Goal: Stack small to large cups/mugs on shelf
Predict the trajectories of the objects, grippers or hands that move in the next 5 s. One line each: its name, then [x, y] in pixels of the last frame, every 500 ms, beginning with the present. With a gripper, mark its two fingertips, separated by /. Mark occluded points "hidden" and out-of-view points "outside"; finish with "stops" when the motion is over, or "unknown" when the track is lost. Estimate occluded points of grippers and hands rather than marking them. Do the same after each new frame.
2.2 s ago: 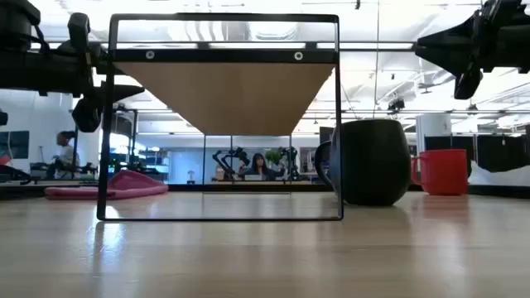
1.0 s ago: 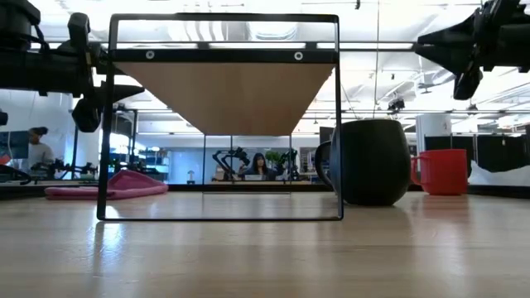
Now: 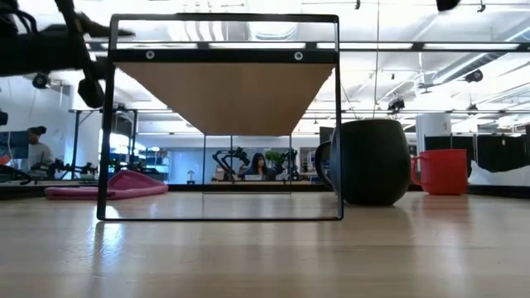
small dark cup: hidden hidden hidden hidden hidden hidden [342, 127] [315, 90] [282, 44] [267, 55] [256, 49]
robot's left gripper: [136, 53]/[133, 40] [128, 39]/[124, 25] [139, 43]/[137, 30] [147, 76]/[147, 66] [147, 83]/[148, 73] [147, 82]/[148, 72] [147, 82]/[148, 72] [147, 82]/[148, 73] [152, 32]/[153, 24] [202, 59]/[203, 57] [219, 78]/[219, 78]
robot's right gripper: outside [385, 33]/[392, 36] [373, 98]/[380, 99] [354, 120]/[370, 121] [357, 142]/[373, 140] [360, 144]/[362, 144] [360, 129]/[360, 129] [333, 65]/[333, 65] [295, 51]/[295, 51] [278, 62]/[278, 62] [268, 56]/[268, 56]

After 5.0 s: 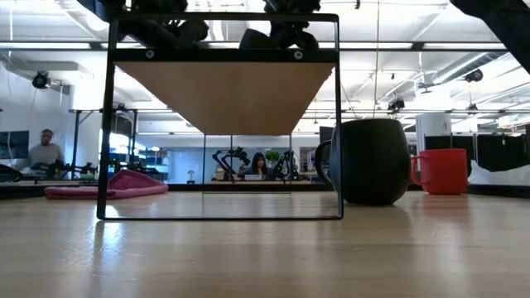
small dark cup: [256, 49] [254, 53] [247, 61] hidden hidden hidden hidden hidden hidden hidden hidden
large black mug: [367, 162] [367, 162] [367, 162] [367, 162] [367, 162] [367, 162] [367, 162] [367, 162] [367, 162] [367, 162] [383, 152]
robot's left gripper: [219, 78]/[219, 78] [225, 91]/[225, 91] [223, 95]/[223, 95] [220, 90]/[220, 90] [219, 93]/[219, 93] [198, 76]/[198, 76] [163, 57]/[163, 57] [161, 71]/[161, 71] [165, 79]/[165, 79] stops
robot's right gripper: [268, 56]/[268, 56] [262, 57]/[262, 57] [250, 71]/[250, 71] [255, 73]/[256, 74] [251, 68]/[254, 70] [303, 44]/[308, 47] [397, 80]/[404, 80] [402, 89]/[420, 94] [399, 116]/[418, 118] [385, 142]/[403, 143] [414, 153]/[415, 153]

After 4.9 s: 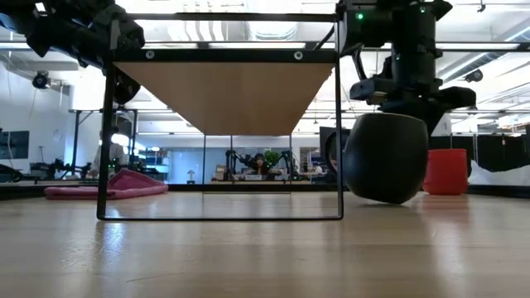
large black mug: [382, 158] [388, 127] [345, 38] [289, 47] [249, 54] [242, 57] [244, 59] [240, 61] [237, 62] [239, 63] [244, 63]
robot's left gripper: [164, 74]/[164, 74] [165, 76]/[165, 76] [168, 81]/[168, 81] [175, 59]/[175, 59] [182, 51]/[182, 51] [188, 50]/[188, 50] [190, 44]/[190, 44] [197, 52]/[197, 52] [198, 59]/[198, 59] [204, 71]/[204, 71] [203, 70]/[203, 70]
robot's right gripper: [411, 156]/[416, 156] [413, 131]/[414, 131] [365, 48]/[365, 48] [287, 51]/[287, 51] [261, 65]/[261, 65] [255, 72]/[256, 72] [260, 71]/[261, 73] [254, 66]/[256, 68] [256, 57]/[259, 59] [268, 45]/[271, 48] [278, 50]/[281, 52]

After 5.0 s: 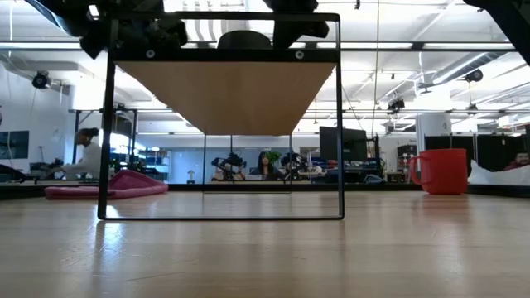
red mug: [441, 171] [441, 171] [441, 171] [441, 171] [441, 171] [441, 171] [441, 171] [438, 145] [435, 112] [403, 76] [352, 38]
robot's left gripper: [203, 70]/[203, 70] [190, 57]/[190, 57] [192, 62]/[192, 62] [179, 49]/[179, 49] [171, 38]/[171, 38] [179, 56]/[179, 56] [184, 65]/[184, 65] [185, 67]/[185, 67] [184, 66]/[184, 66] [184, 56]/[184, 56] [166, 25]/[166, 25]
robot's right gripper: [278, 50]/[281, 52] [285, 64]/[287, 66] [280, 61]/[283, 64] [322, 55]/[325, 56] [411, 107]/[414, 106] [426, 139]/[438, 136] [433, 160]/[446, 155] [447, 166]/[450, 165] [428, 130]/[428, 130] [385, 58]/[385, 58] [305, 20]/[305, 20]

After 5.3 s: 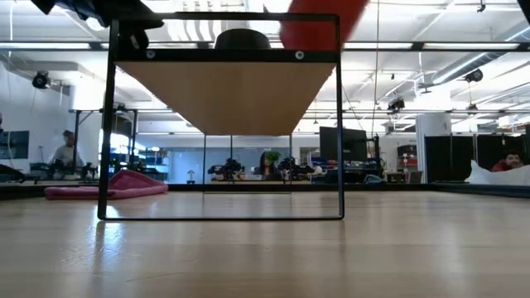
red mug: [321, 15] [282, 12] [242, 9] [230, 11] [232, 14] [238, 17] [237, 20] [230, 24] [222, 28] stops
robot's left gripper: [159, 20]/[159, 20] outside outside outside outside outside outside outside [178, 2]/[178, 2] outside outside

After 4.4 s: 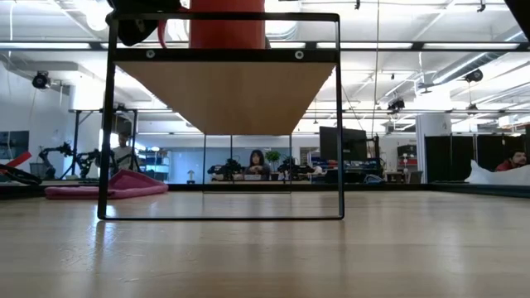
robot's left gripper: [178, 1]/[178, 1] outside outside outside outside [111, 4]/[111, 4] [127, 45]/[127, 45] [127, 88]/[127, 88] [130, 93]/[130, 93] stops
robot's right gripper: outside outside outside outside outside outside [405, 15]/[402, 21] [419, 71]/[416, 76] [412, 79]/[411, 84] stops

